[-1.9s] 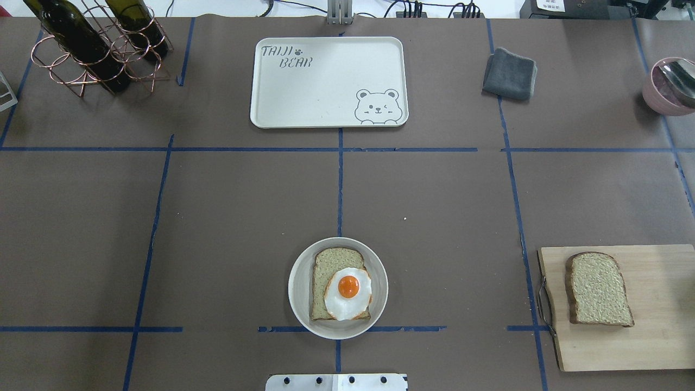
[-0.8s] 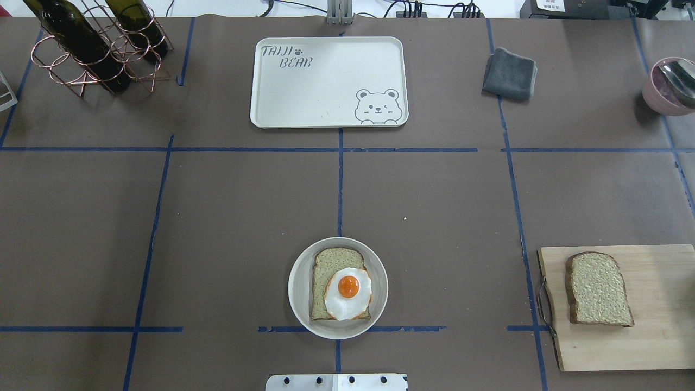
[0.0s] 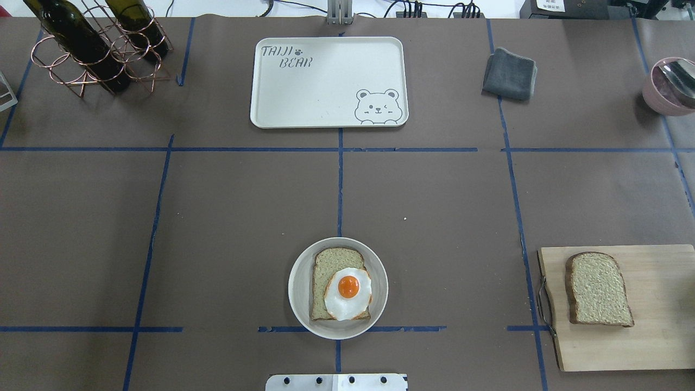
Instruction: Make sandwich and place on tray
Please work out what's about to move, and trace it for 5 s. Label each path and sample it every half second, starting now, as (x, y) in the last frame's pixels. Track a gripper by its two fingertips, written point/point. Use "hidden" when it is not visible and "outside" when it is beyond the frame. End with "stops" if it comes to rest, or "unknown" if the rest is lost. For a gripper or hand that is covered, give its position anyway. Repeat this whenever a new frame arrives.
plain bread slice: (598, 289) (598, 289) (598, 289) (598, 289) (598, 289) (598, 289) (599, 289) (587, 293) (523, 273) (447, 248) (369, 258)
robot's right gripper: outside (632, 248)/(668, 247) (615, 269)/(640, 268) (611, 277)/(635, 276) (609, 282)/(631, 280) (609, 284)/(628, 283) (615, 284)/(617, 284) (606, 287)/(608, 287) (568, 266)/(569, 266) (481, 227)/(482, 228) (390, 251)/(391, 251)

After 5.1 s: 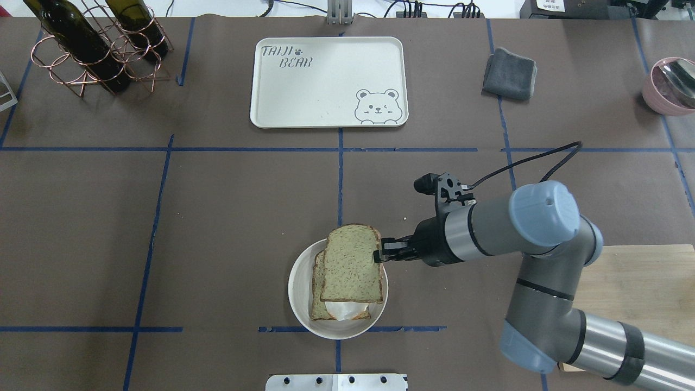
plain bread slice: (352, 265) (333, 277) stops
robot's left gripper: outside outside outside outside outside outside outside (47, 170)/(70, 187) (170, 228)/(199, 234) (238, 268)/(269, 270) (269, 272)/(293, 272)
robot's right gripper: (376, 257)/(377, 257) (354, 271)/(356, 271) (353, 272)/(361, 271) (384, 227)/(417, 230) (463, 191)/(498, 190) (579, 173)/(613, 163) outside outside stops

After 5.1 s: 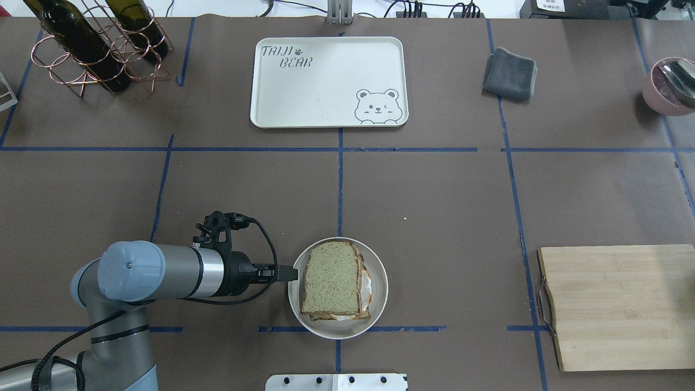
plain bread slice: (331, 279) (331, 279) (329, 282) (326, 258) (322, 206) (318, 154) (319, 116) (320, 84) (321, 68) stops
round white plate: (338, 288) (338, 288) (340, 291) (339, 267) (334, 216) (329, 165) (329, 127) (330, 95) (328, 78) stops
plain bread slice: (339, 286) (339, 286) (340, 288) (338, 264) (333, 214) (328, 164) (328, 126) (329, 95) (329, 79) stops
fried egg: (347, 293) (347, 293) (348, 296) (346, 272) (341, 221) (337, 169) (337, 131) (337, 99) (335, 82) stops
robot's left gripper: (273, 273)/(296, 273) (286, 279)/(298, 279) (294, 285)/(295, 285) (293, 284)/(294, 284) (278, 241)/(280, 240) (280, 164)/(282, 164) (282, 103)/(283, 103) (287, 80)/(289, 80) (287, 69)/(289, 68) (279, 65)/(300, 64) (274, 56)/(310, 55)

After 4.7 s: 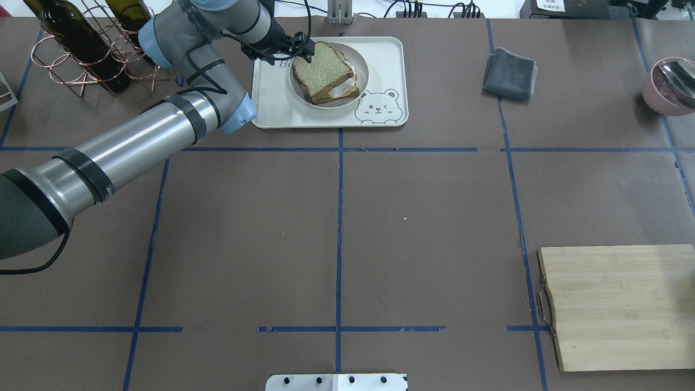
robot's left gripper: (274, 61)/(306, 59) (263, 66)/(299, 65) (163, 96)/(203, 101) outside/(15, 113) outside outside outside outside stops

